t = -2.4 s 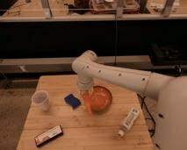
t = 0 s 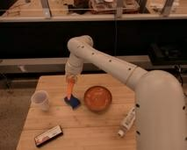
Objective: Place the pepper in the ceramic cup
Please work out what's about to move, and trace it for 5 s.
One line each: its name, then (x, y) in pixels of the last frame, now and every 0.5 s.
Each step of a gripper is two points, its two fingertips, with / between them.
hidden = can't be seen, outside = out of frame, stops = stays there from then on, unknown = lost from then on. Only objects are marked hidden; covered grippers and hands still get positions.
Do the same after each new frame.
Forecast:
orange pepper: (70, 88) (67, 91) (65, 89) (61, 89) (57, 88) (53, 88) (48, 89) (44, 90) (44, 92) (44, 94) (41, 93)
robot's right gripper: (70, 81)/(68, 81) (65, 83)/(64, 83) (64, 83)/(62, 83) (60, 82)/(59, 81) (58, 82)/(57, 81) (57, 82)/(56, 81) (52, 81)/(51, 80) (50, 83)/(49, 83) (49, 86)/(49, 85) (49, 87)/(48, 87) (48, 86)/(47, 85)

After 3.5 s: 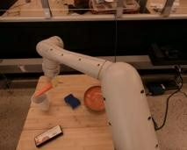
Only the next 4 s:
orange pepper: (44, 90) (44, 92) (44, 94) (41, 93) (40, 93) stops
robot's right gripper: (50, 83)/(49, 83) (49, 86)/(49, 85) (49, 87)/(48, 87) (48, 86)/(47, 85) (47, 86)/(46, 85) (46, 87)/(44, 85) (48, 90)/(44, 85) (48, 91)/(44, 86) (50, 92)/(43, 84)

